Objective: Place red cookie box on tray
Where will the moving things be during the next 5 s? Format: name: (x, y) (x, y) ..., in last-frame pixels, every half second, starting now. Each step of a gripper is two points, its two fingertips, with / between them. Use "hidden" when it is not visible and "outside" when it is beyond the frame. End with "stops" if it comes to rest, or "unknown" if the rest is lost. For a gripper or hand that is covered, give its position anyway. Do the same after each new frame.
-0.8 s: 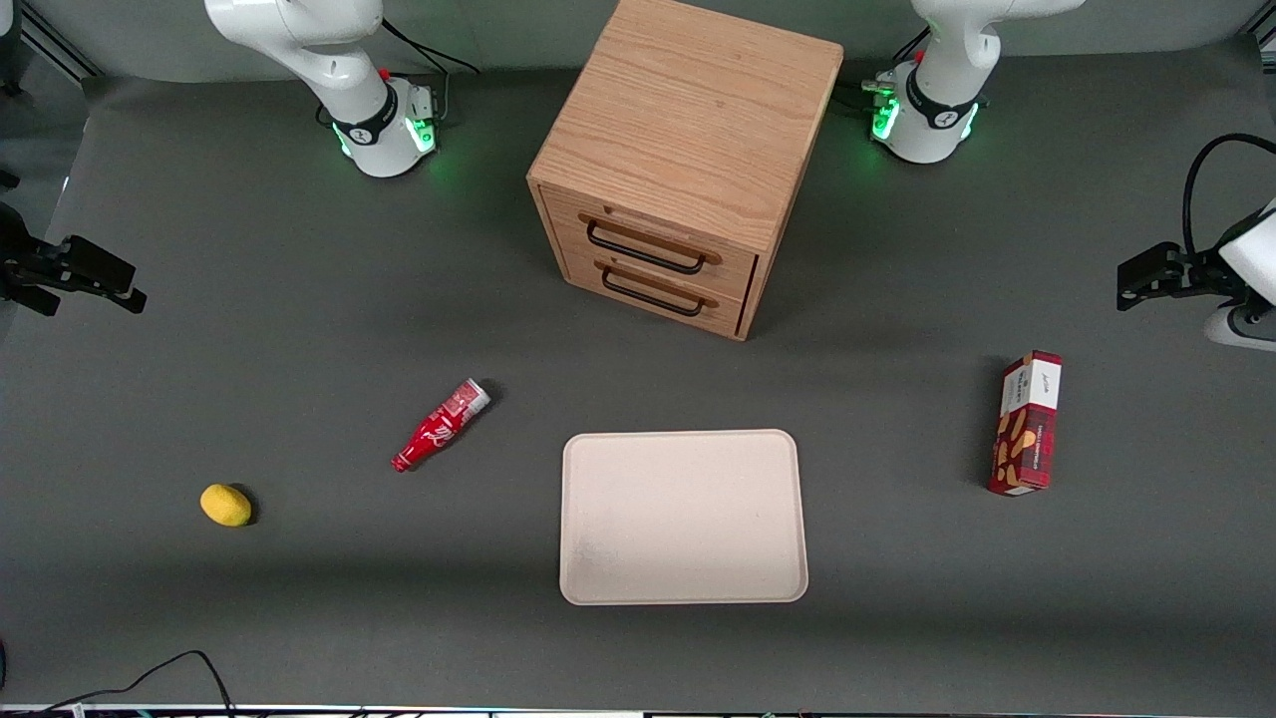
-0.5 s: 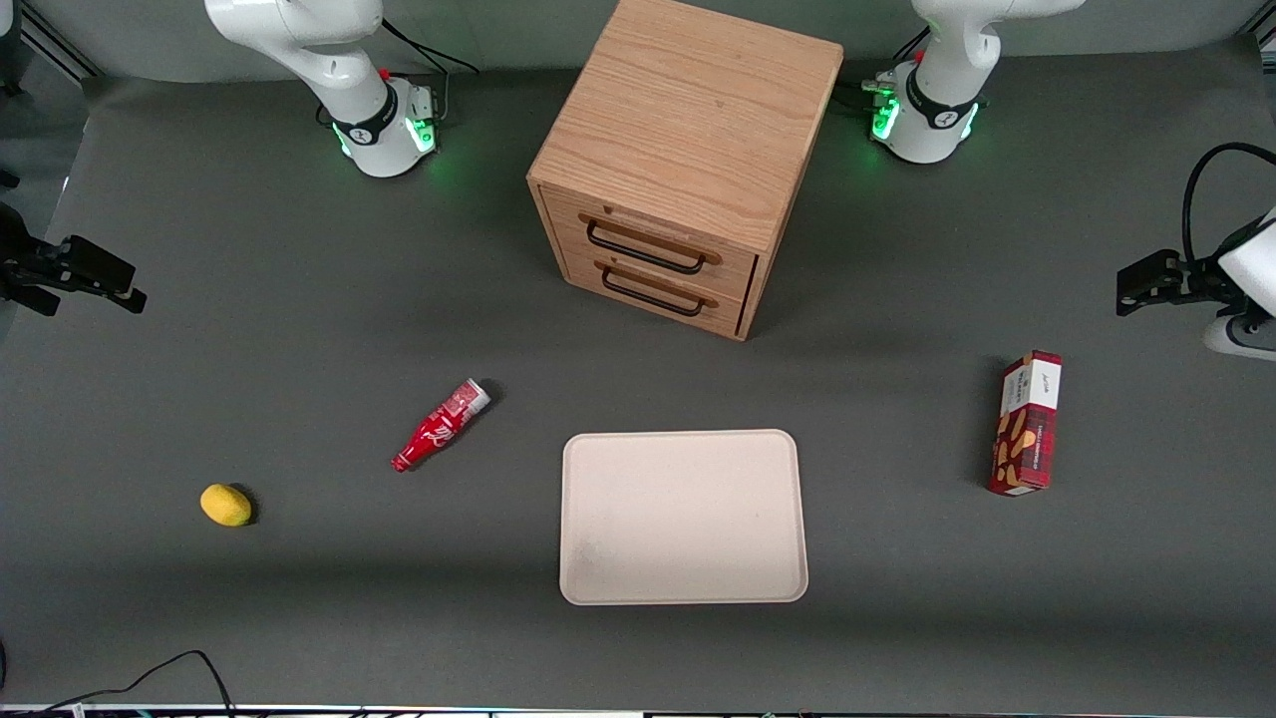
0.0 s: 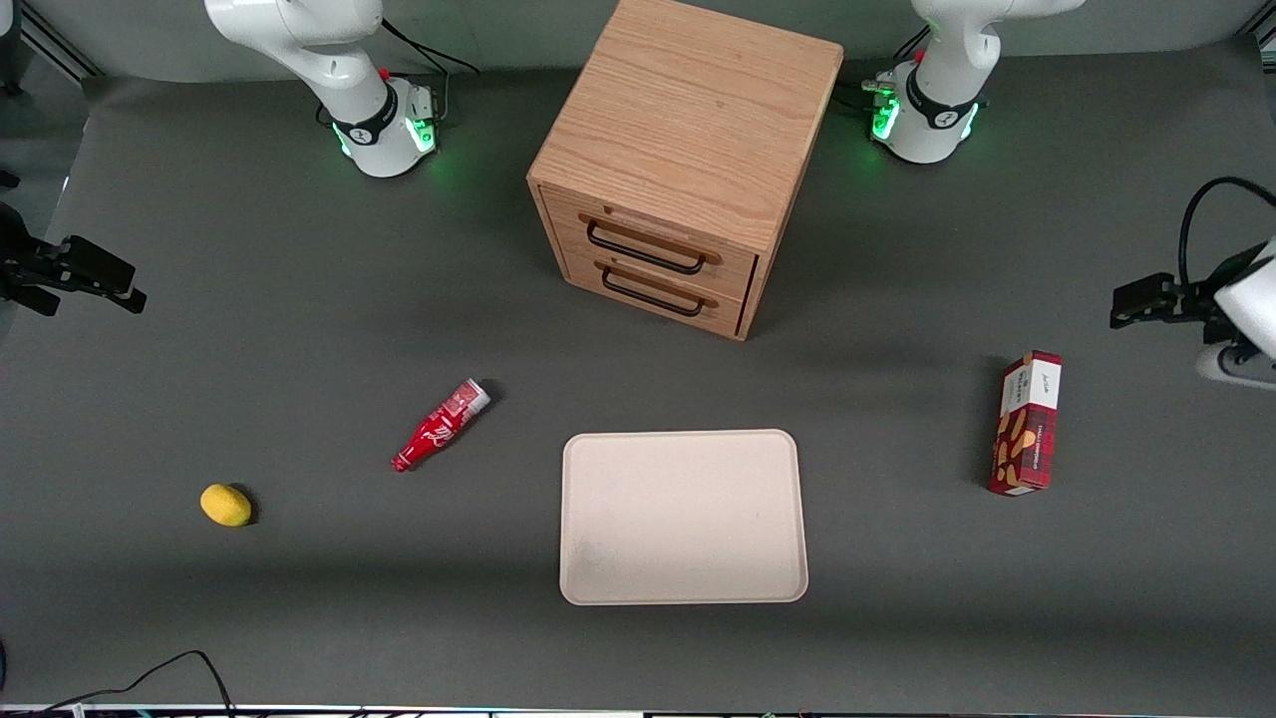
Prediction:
red cookie box: (1025, 423) (1025, 423) (1025, 423) (1025, 423) (1025, 423) (1026, 422) (1032, 420) (1076, 392) (1107, 362) (1038, 390) (924, 447)
gripper: (1115, 322)/(1202, 336) (1079, 381)/(1150, 399) (1036, 402)/(1097, 419) (1014, 414)/(1070, 433) (1008, 417)/(1064, 435) (1016, 421)/(1049, 432) (1022, 424)/(1042, 431) (1062, 388)/(1084, 396) (1130, 357)/(1158, 367) (970, 379)/(997, 383) (791, 451)/(816, 452)

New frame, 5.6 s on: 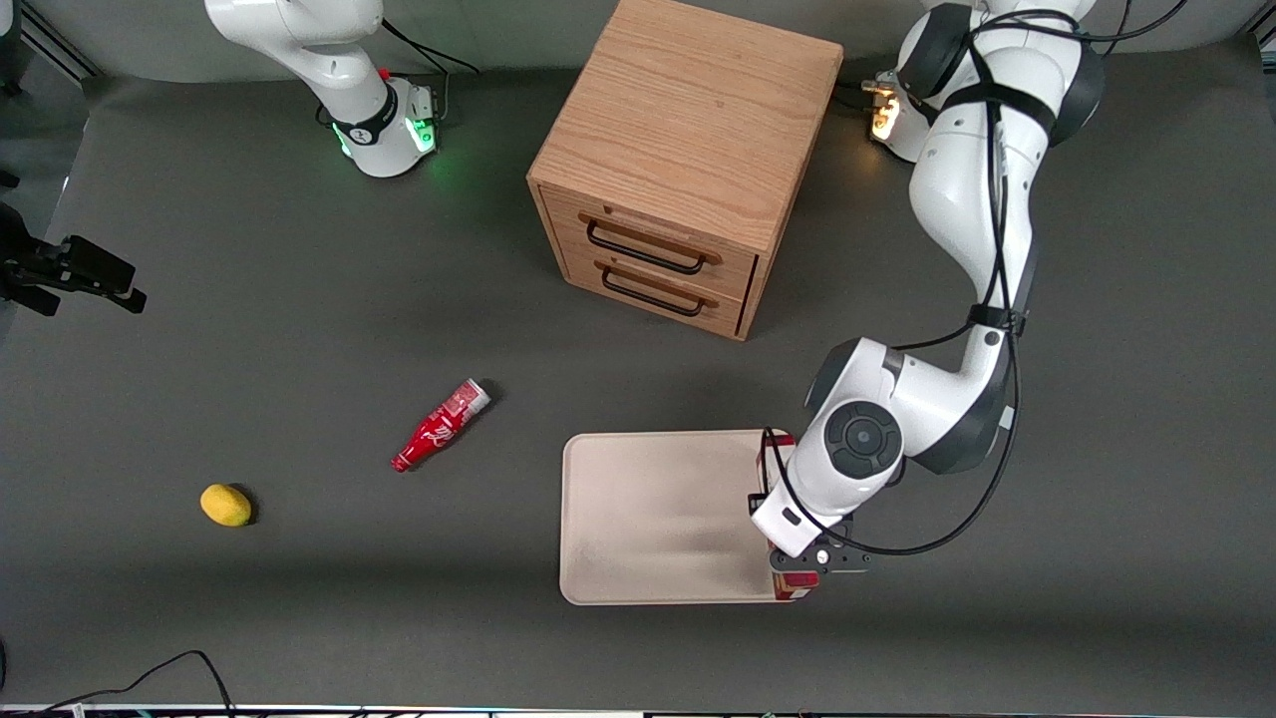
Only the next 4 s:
gripper: (776, 519)/(798, 519) (776, 523)/(797, 523) (762, 516)/(782, 515) (758, 514)/(779, 514) (740, 512)/(797, 512) (739, 512)/(796, 512) (757, 477)/(822, 476) (843, 425)/(920, 427) (1008, 347)/(1092, 356)

